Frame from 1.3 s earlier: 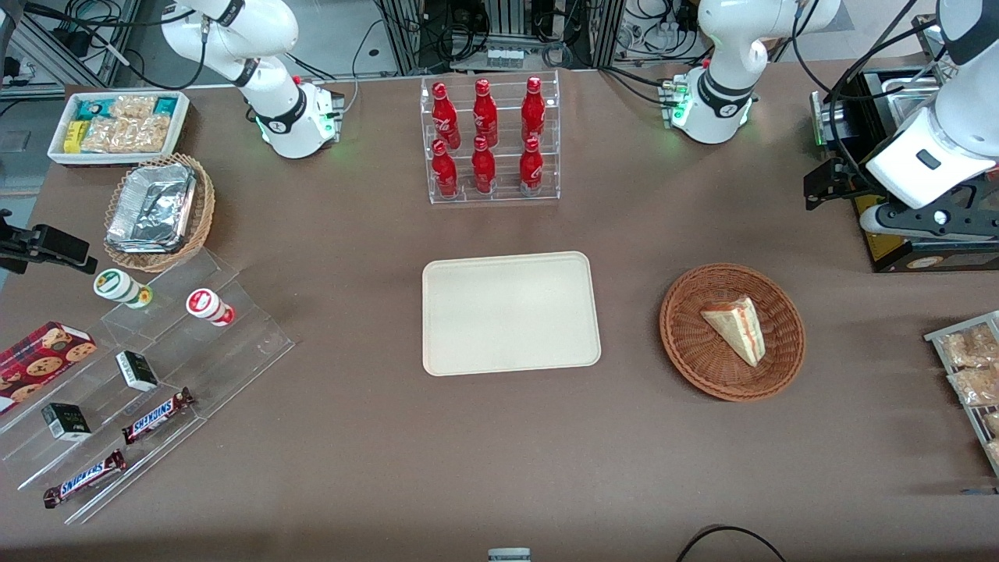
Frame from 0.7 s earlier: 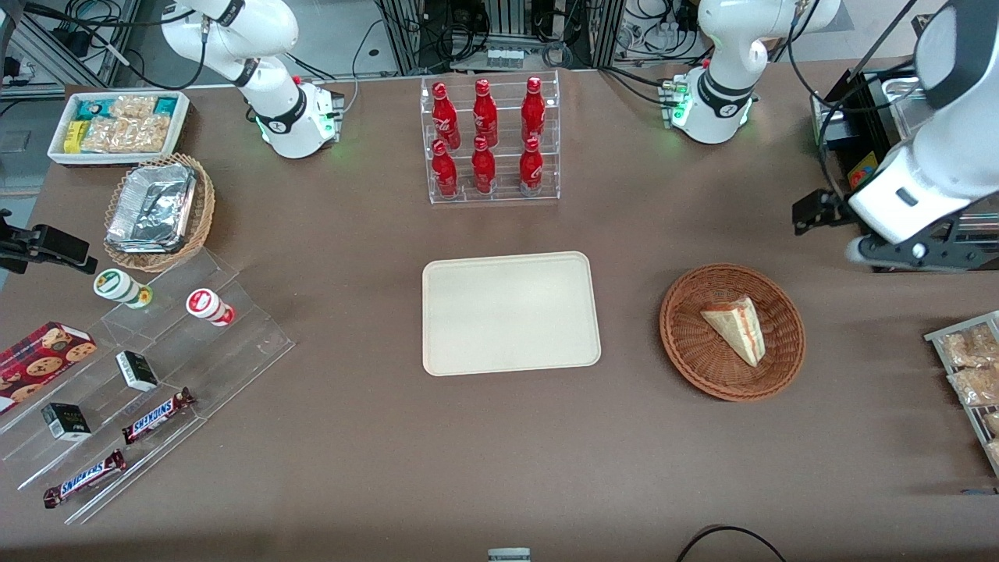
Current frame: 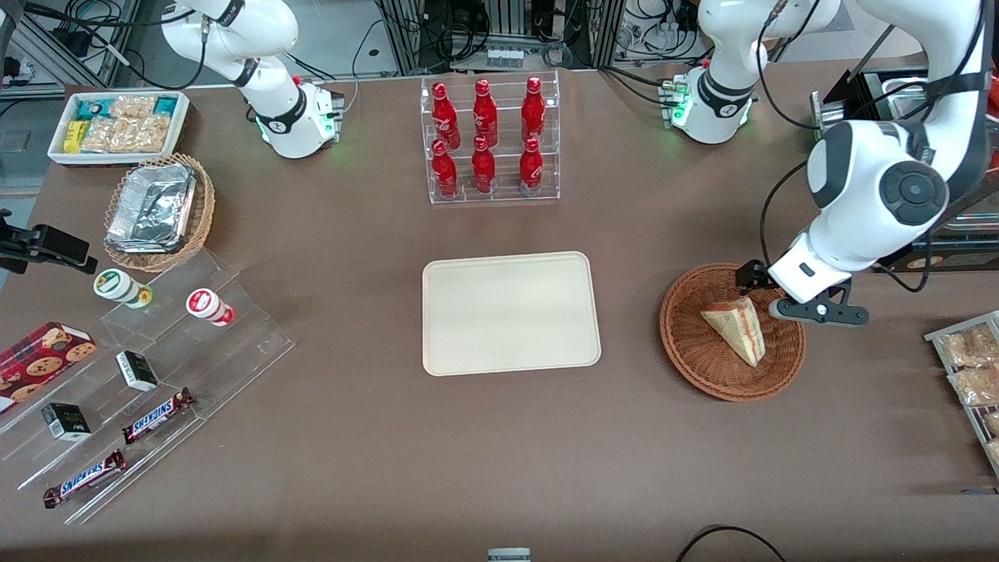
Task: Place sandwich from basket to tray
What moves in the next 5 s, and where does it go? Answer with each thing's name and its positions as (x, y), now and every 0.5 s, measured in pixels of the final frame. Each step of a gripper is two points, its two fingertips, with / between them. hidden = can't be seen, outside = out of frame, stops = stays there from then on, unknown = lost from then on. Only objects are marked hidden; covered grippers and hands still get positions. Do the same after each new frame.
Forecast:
triangular sandwich: (737, 328) (737, 328) (737, 328) (737, 328) (737, 328) (737, 329) (725, 334) (664, 338) (581, 340) (546, 328) (511, 316)
gripper: (745, 290)/(796, 296) (737, 302)/(782, 294) (735, 325)/(762, 295) (729, 325)/(755, 294) (723, 325)/(748, 296) (728, 319)/(739, 306) (731, 317)/(736, 312) (659, 320)/(665, 317) (572, 310)/(579, 308) (511, 293)/(517, 291) (503, 290)/(509, 288)

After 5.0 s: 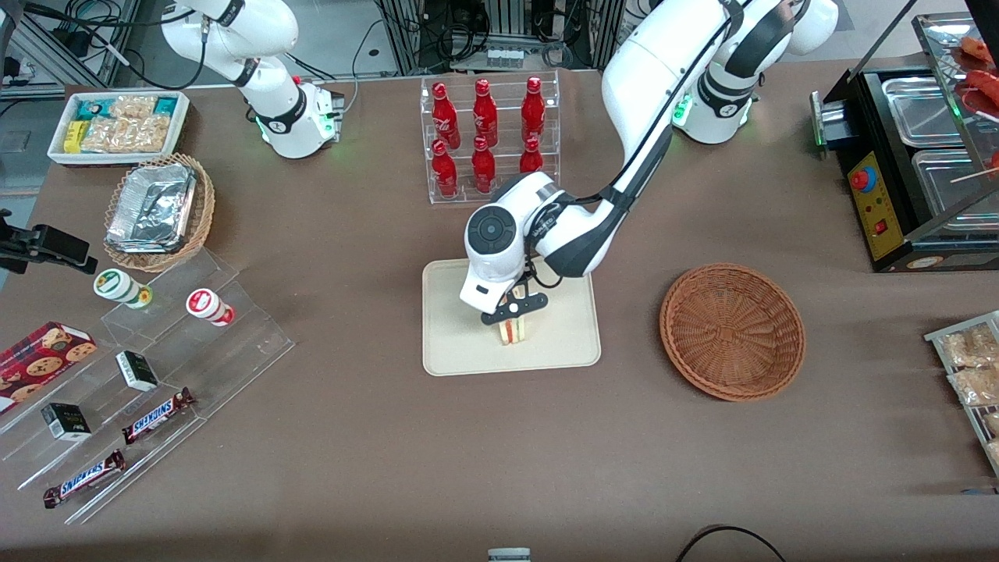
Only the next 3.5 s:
gripper: (503, 290)/(509, 288) (495, 299)/(513, 292) (486, 305)/(529, 291) (568, 331)/(617, 319) (671, 331)/(724, 328) (734, 298)/(790, 304) (790, 250)/(850, 260) (821, 216)/(886, 228)

